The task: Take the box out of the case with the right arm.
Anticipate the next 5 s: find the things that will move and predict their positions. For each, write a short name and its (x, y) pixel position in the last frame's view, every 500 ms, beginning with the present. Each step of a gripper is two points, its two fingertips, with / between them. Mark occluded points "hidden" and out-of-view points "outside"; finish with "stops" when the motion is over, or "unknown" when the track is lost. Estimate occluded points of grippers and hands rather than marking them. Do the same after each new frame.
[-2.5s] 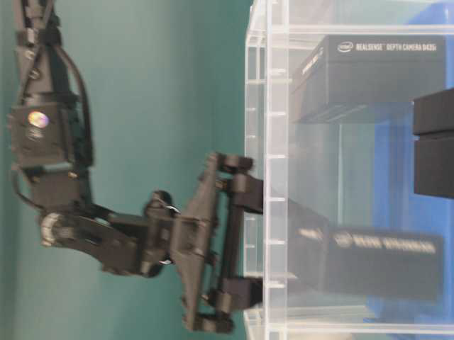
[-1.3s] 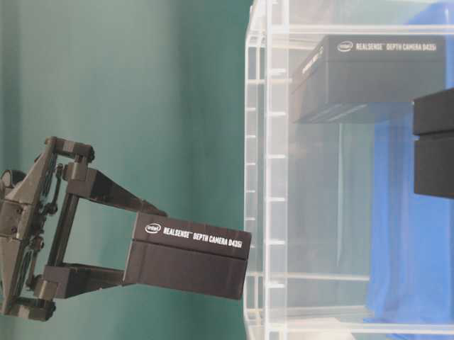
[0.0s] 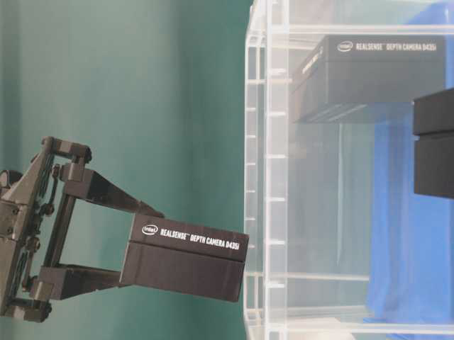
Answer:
black RealSense camera box: (184, 258) (184, 258) (183, 260) (166, 272) (142, 301) (131, 303) (151, 305) (288, 309) (394, 317) (419, 321) (424, 322)
robot's right gripper: (138, 275)/(153, 217) (137, 275)/(152, 218) (136, 278)/(151, 219) (115, 291)/(132, 223) (68, 332)/(98, 240) outside/(66, 238) outside/(70, 232) outside/(180, 248) outside/(387, 292) outside/(450, 289) outside/(453, 300)

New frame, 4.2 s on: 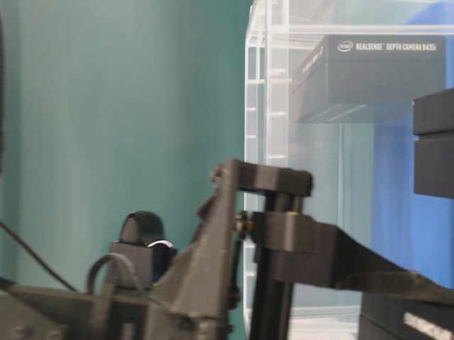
black RealSense camera box: (415, 320) (421, 322) (427, 323) (433, 324) stops
robot's right gripper: outside/(424, 298) outside/(453, 295) outside/(453, 300) outside outside/(403, 269) (204, 324)/(228, 189) outside/(206, 210) (79, 150)/(84, 6) outside outside outside

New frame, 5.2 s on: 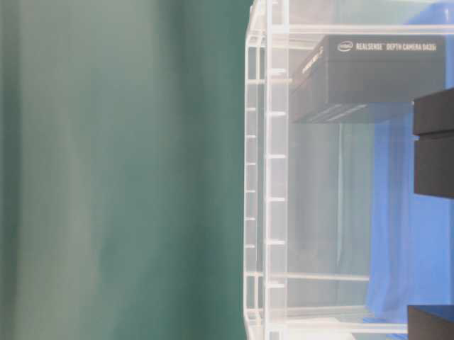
robot's right gripper: outside outside outside outside outside (194, 71)/(203, 1) (207, 128)/(216, 57) (209, 123)/(216, 51) stops

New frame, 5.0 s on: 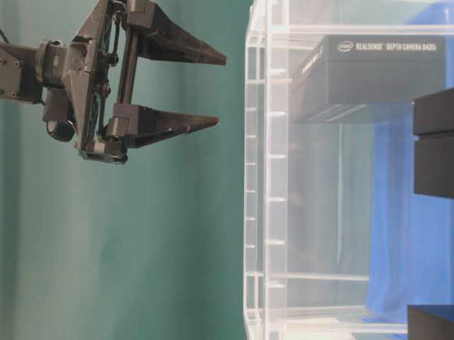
black RealSense camera box: (370, 79) (370, 79) (370, 79) (370, 79) (370, 81) (370, 82) (369, 83) (360, 85) (306, 87) (219, 83) (162, 79)
robot's right gripper: (211, 125)/(219, 52) (217, 126)/(226, 53) (255, 127)/(262, 54) (291, 126)/(297, 54) (314, 129)/(320, 57) (315, 128)/(320, 58) (316, 123)/(320, 64) (311, 125)/(314, 67) (255, 127)/(257, 68) (171, 120)/(174, 61) (120, 116)/(123, 57)

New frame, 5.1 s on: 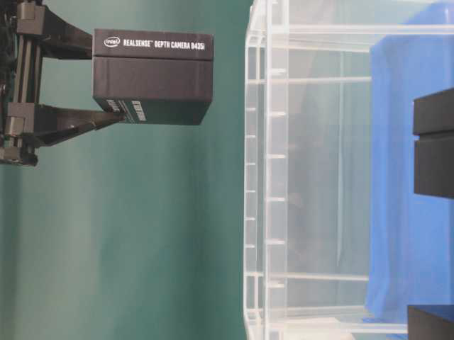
black RealSense camera box: (152, 78) (152, 77) (152, 77) (151, 76) (145, 70) (127, 49) (110, 24) (171, 13) (344, 9) (432, 1) (437, 2)
robot's right gripper: (117, 115)/(120, 56) (116, 114)/(119, 55) (116, 114)/(119, 55) (117, 115)/(120, 56) (108, 109)/(110, 45) (80, 88)/(84, 7) (27, 7)/outside outside outside outside outside

